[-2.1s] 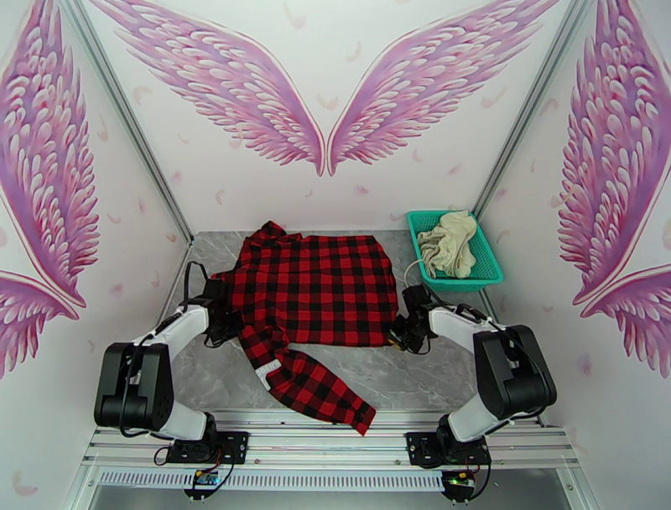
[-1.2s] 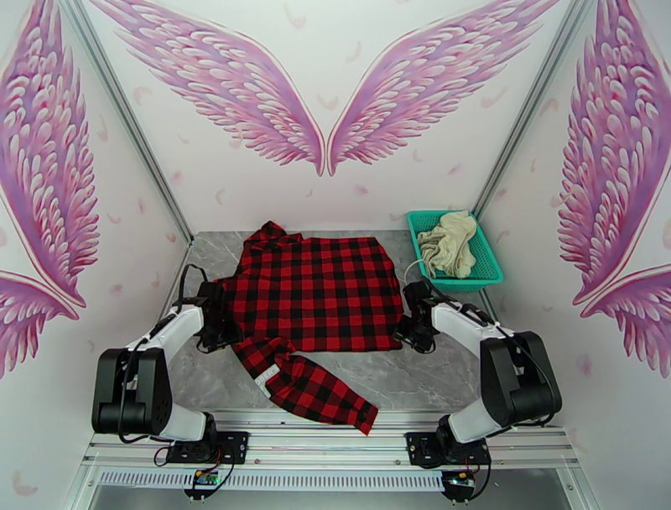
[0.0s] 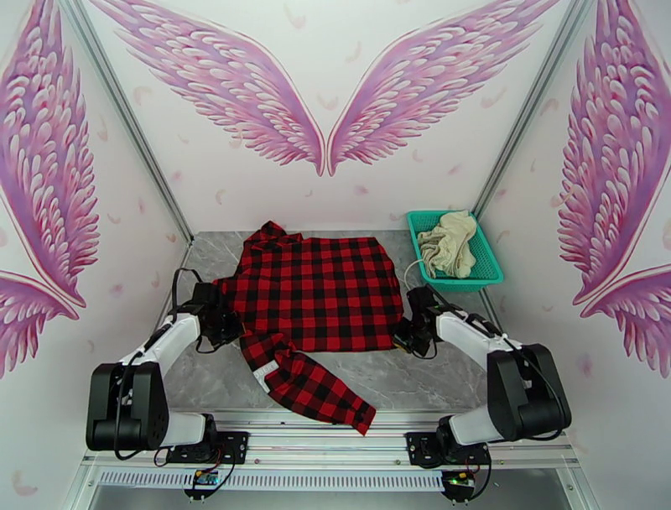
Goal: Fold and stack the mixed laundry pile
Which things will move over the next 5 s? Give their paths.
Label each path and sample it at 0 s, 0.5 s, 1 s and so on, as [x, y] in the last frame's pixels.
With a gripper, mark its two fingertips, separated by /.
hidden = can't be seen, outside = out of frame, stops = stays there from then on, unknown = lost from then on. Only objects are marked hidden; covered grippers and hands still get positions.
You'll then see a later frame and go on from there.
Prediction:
red and black plaid shirt: [308, 314] [309, 319] [305, 306] [303, 303] [301, 300] [301, 300] [302, 297] [304, 294] [305, 291] stops
left gripper: [244, 332]/[241, 336] [244, 333]/[241, 336] [242, 309]/[240, 312] [245, 298]/[237, 305] [247, 287]/[233, 299] [236, 286]/[227, 299] [234, 293]/[224, 307] [234, 300]/[220, 315] [233, 308]/[217, 323] stops
right gripper: [394, 340]/[405, 350] [396, 348]/[399, 352] [390, 311]/[394, 315] [385, 296]/[395, 305] [380, 283]/[396, 298] [328, 329]/[334, 341] [320, 341]/[326, 351] [317, 351]/[322, 358] [313, 360]/[318, 366] [310, 377]/[314, 379] [313, 331]/[317, 333]

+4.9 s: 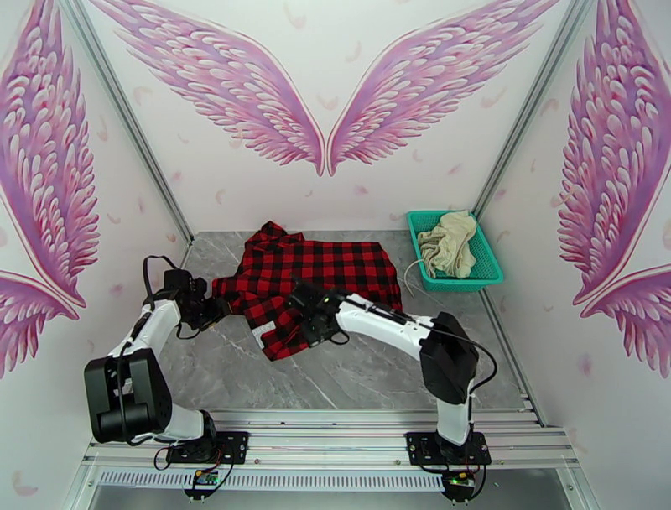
right gripper: [309, 342]/[313, 344] [340, 258]/[343, 261] [343, 252]/[346, 255] [349, 252]/[352, 255] [368, 276]/[373, 284] [367, 289]/[380, 302] [356, 288]/[372, 304] [361, 288]/[368, 297] [361, 280]/[364, 283] [373, 293]/[377, 296] [381, 304]/[385, 310]

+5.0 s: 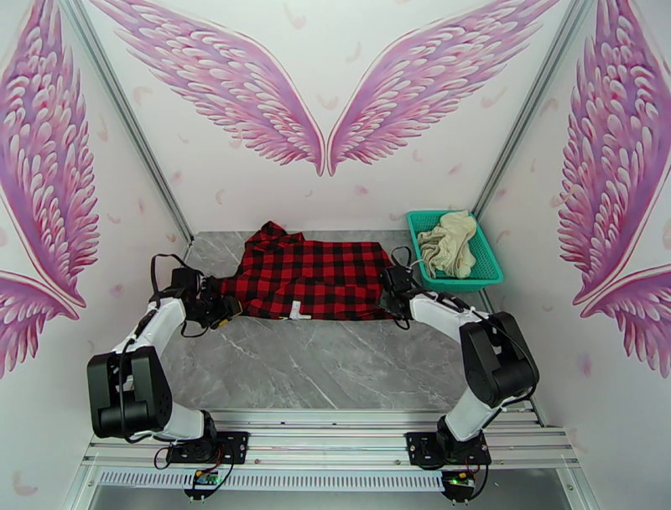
red and black plaid shirt: [308, 278] [308, 278] [311, 280] [311, 281] [312, 290] [313, 312] [314, 323] [315, 324] [315, 324] [307, 322] [307, 322]
left gripper: [240, 307]/[226, 323] [260, 274]/[247, 289] [240, 300]/[230, 311] [247, 287]/[232, 298] [262, 282]/[242, 293] [256, 321]/[238, 334] [251, 326]/[232, 340] [264, 284]/[251, 293] [266, 279]/[252, 289] [253, 276]/[241, 286] [258, 277]/[246, 287]
right gripper: [381, 304]/[385, 310] [360, 284]/[376, 294] [368, 300]/[386, 308] [365, 292]/[385, 300] [364, 289]/[384, 299] [371, 320]/[391, 329] [372, 327]/[393, 336] [355, 294]/[375, 299] [366, 282]/[384, 290] [377, 277]/[392, 282] [374, 272]/[389, 278]

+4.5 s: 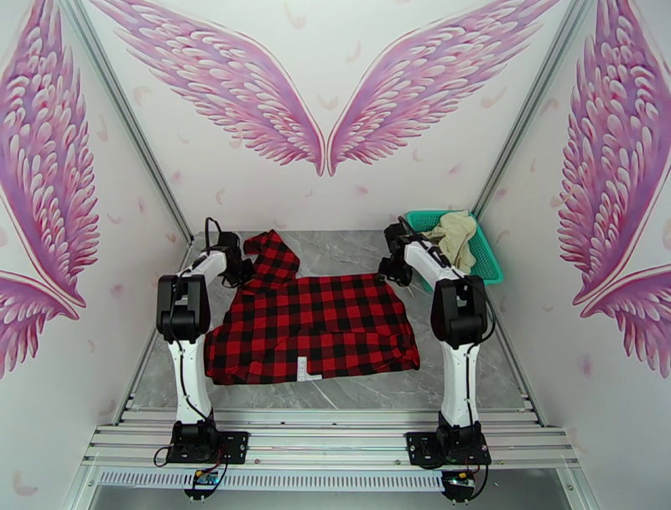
left gripper: [253, 276]/[241, 286] [258, 277]/[246, 287] [263, 279]/[251, 288] [261, 275]/[250, 284] [257, 270]/[248, 279] [260, 268]/[252, 277] [261, 268]/[253, 275] [258, 268]/[255, 271] [255, 264]/[252, 267] [251, 263]/[249, 266] [247, 267]/[245, 270]
right gripper: [377, 277]/[392, 282] [374, 272]/[389, 278] [370, 267]/[385, 275] [369, 268]/[384, 275] [370, 271]/[384, 276] [371, 273]/[383, 278] [373, 273]/[381, 277] [376, 273]/[379, 275] [377, 271]/[380, 273] [379, 270]/[382, 273] [382, 273]/[385, 276]

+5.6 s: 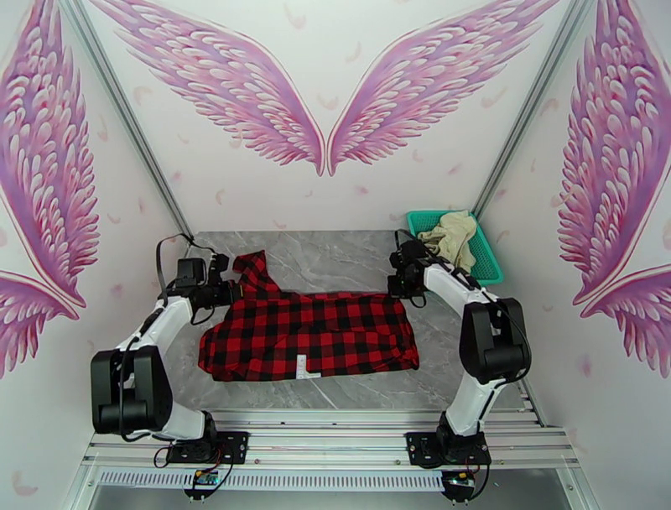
left gripper: [241, 293]/[239, 297] [243, 312]/[239, 323] [240, 307]/[231, 322] [242, 309]/[230, 324] [243, 311]/[230, 325] [245, 312]/[229, 325] [245, 287]/[232, 299] [250, 264]/[238, 275] [256, 262]/[251, 268] [271, 253]/[268, 257] [266, 277]/[257, 286]
right gripper: [389, 293]/[392, 295] [385, 308]/[393, 317] [376, 303]/[393, 312] [379, 307]/[397, 316] [381, 310]/[400, 320] [386, 303]/[405, 311] [386, 303]/[406, 311] [380, 299]/[400, 307] [384, 301]/[403, 308] [378, 303]/[396, 311] [347, 319]/[363, 322]

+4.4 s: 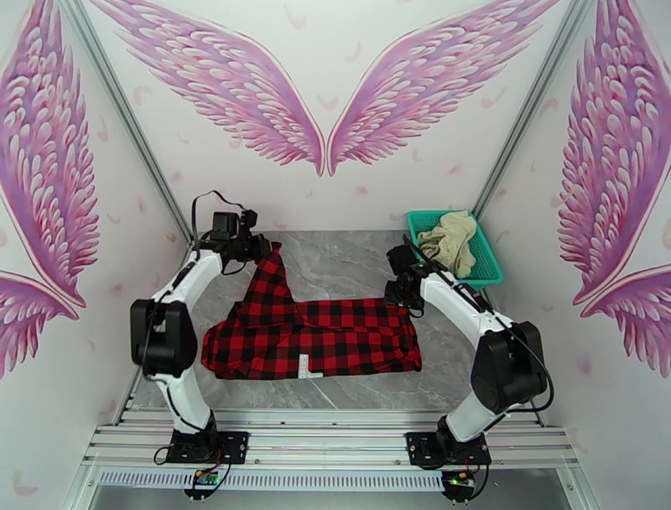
left gripper: [272, 248]/[270, 252] [267, 272]/[259, 280] [262, 297]/[248, 308] [258, 317]/[239, 331] [259, 317]/[240, 332] [259, 319]/[240, 334] [259, 319]/[240, 333] [259, 319]/[240, 333] [256, 316]/[237, 330] [252, 314]/[233, 327] [251, 315]/[231, 329]
right gripper: [385, 300]/[403, 308] [353, 315]/[370, 320] [322, 331]/[337, 332] [303, 343]/[315, 341] [335, 340]/[340, 341] [354, 345]/[366, 349] [351, 337]/[375, 349] [356, 335]/[363, 339] [360, 301]/[364, 304] [359, 302]/[364, 306] [366, 307]/[381, 329]

